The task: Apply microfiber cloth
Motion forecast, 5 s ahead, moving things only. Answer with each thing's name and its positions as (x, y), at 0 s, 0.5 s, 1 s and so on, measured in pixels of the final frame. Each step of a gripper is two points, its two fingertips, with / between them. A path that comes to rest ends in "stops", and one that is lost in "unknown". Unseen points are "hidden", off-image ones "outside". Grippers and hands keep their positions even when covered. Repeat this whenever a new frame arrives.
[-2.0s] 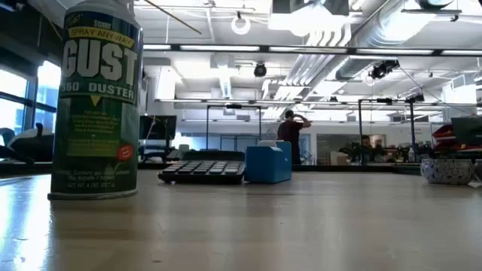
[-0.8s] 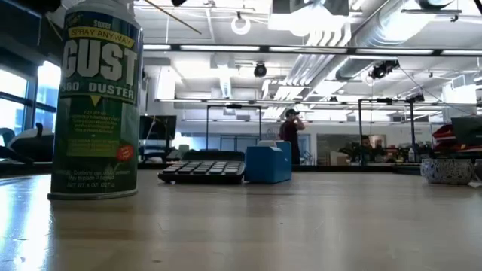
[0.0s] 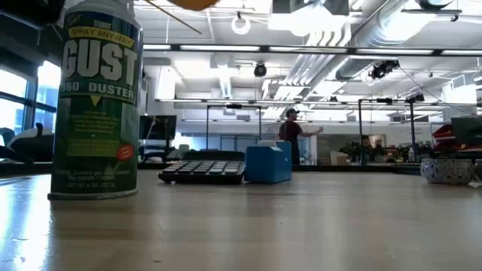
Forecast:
orange microfiber cloth: (193, 2) (173, 5) (174, 14) (175, 21) (175, 26) (175, 9) hidden hidden hidden hidden (274, 76)
teal smartphone: hidden hidden (367, 47) (354, 93) (339, 151) (338, 165) (346, 194) stops
right gripper: outside outside (277, 72)/(280, 64) (262, 114)/(266, 106) (244, 166)/(249, 158) (245, 176)/(233, 161) outside outside outside outside outside

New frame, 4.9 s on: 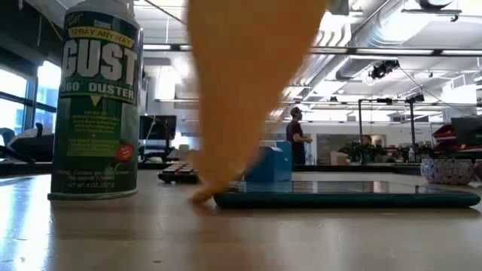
orange microfiber cloth: (249, 72) (377, 93) (424, 103) (410, 103) (376, 113) (355, 129) (352, 143) (343, 151) (329, 153) stops
green air duster can: (99, 95) (99, 95) (99, 95) (117, 98) (137, 104) (143, 106) stops
left gripper: outside outside outside (134, 114)/(132, 108) (138, 112)/(135, 106) (164, 135)/(162, 129) (222, 164)/(221, 158) (246, 185)/(247, 178) (250, 187)/(250, 181) (256, 190)/(256, 183) (255, 189)/(255, 183)
right gripper: outside outside outside outside (357, 26)/(352, 20) (359, 68)/(353, 61) (349, 121)/(344, 115) (321, 146)/(315, 140) (290, 157)/(285, 150) (288, 163)/(284, 156) (286, 163)/(282, 156)

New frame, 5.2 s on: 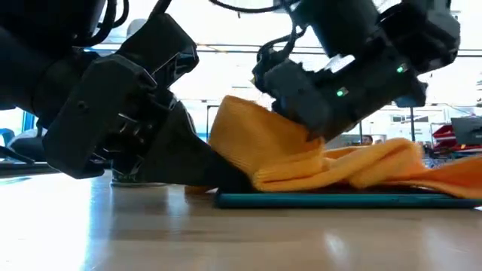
orange microfiber cloth: (325, 156) (346, 158) (361, 151) (368, 158) (403, 151) (370, 148) (409, 151) (418, 149) (376, 142) (432, 165) (408, 154)
teal smartphone: (346, 194) (349, 197) (350, 201) (350, 197) (350, 206) (351, 209) stops
left gripper: (252, 188)/(252, 181) (244, 186)/(246, 179) (243, 186)/(244, 179) (245, 184)/(248, 177) (242, 186)/(246, 178) (241, 185)/(244, 178) (242, 184)/(246, 177) (246, 183)/(249, 176) stops
right gripper: (279, 162)/(275, 155) (297, 165)/(293, 158) (346, 157)/(341, 149) (346, 166)/(341, 159) (418, 159)/(412, 151) (371, 155)/(366, 147) (429, 158)/(424, 150) (444, 156)/(439, 149) (385, 154)/(379, 147) outside outside

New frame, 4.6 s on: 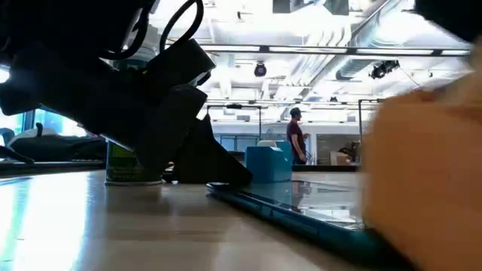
orange microfiber cloth: (441, 173) (400, 149) (397, 138) (415, 136) (422, 140) (428, 144) (426, 148) (411, 157) (448, 160) (401, 152) (373, 163)
right gripper: outside (388, 153)/(382, 145) (408, 151)/(402, 143) (437, 148)/(431, 141) (446, 152)/(440, 144) (456, 155)/(450, 148) (446, 159)/(440, 152) (375, 164)/(369, 157) outside (428, 161)/(422, 153) (377, 161)/(371, 153)

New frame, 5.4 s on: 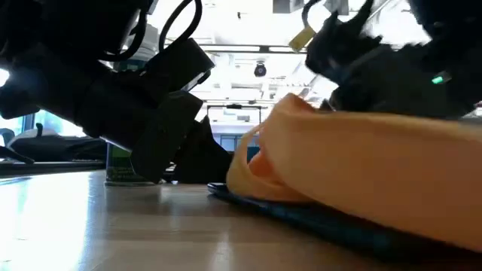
orange microfiber cloth: (373, 169) (361, 180) (396, 159) (366, 148) (335, 163) (271, 181) (328, 87) (298, 121) (289, 154) (294, 149) (310, 120)
teal smartphone: (354, 212) hidden (344, 214) (328, 214) hidden hidden (282, 196) (282, 196) (285, 196) stops
left gripper: (251, 182)/(253, 176) (251, 182)/(253, 176) (249, 183)/(251, 176) (235, 155)/(238, 149) (189, 43)/(192, 36) (117, 11)/(120, 5) (114, 12)/(117, 5) (221, 111)/(225, 103) (237, 191)/(242, 181) stops
right gripper: (335, 165)/(329, 157) (343, 162)/(337, 155) (432, 156)/(425, 148) (390, 148)/(383, 140) (305, 146)/(299, 139) (288, 119)/(284, 112) outside (307, 74)/(302, 67) (292, 145)/(288, 138) (291, 129)/(287, 122) (309, 60)/(304, 53)

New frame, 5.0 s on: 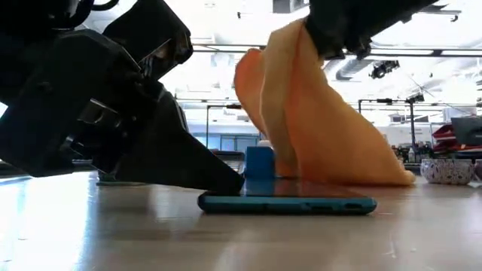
orange microfiber cloth: (310, 120) (290, 158) (275, 159) (260, 160) (260, 162) (256, 160) (256, 163) (269, 160) (280, 158) (310, 155) (335, 147)
teal smartphone: (286, 196) (286, 196) (286, 196) (286, 196) (286, 196) (285, 199) (284, 196) (284, 199) (282, 201) (278, 201) (273, 201)
left gripper: (239, 191)/(243, 181) (240, 192)/(244, 181) (239, 192)/(243, 181) (238, 192)/(242, 181) (238, 192)/(242, 181) (236, 194)/(241, 183) (237, 192)/(242, 181) (236, 193)/(241, 182) (235, 195)/(240, 183) (233, 180)/(237, 171) (230, 160)/(230, 154)
right gripper: (309, 60)/(304, 53) (308, 174)/(304, 167) (292, 173)/(288, 166) (276, 172)/(272, 166) (258, 170)/(255, 164) (288, 173)/(284, 166) (245, 169)/(241, 163) (269, 164)/(265, 158) (289, 159)/(285, 152) (308, 148)/(304, 142) (338, 118)/(334, 112)

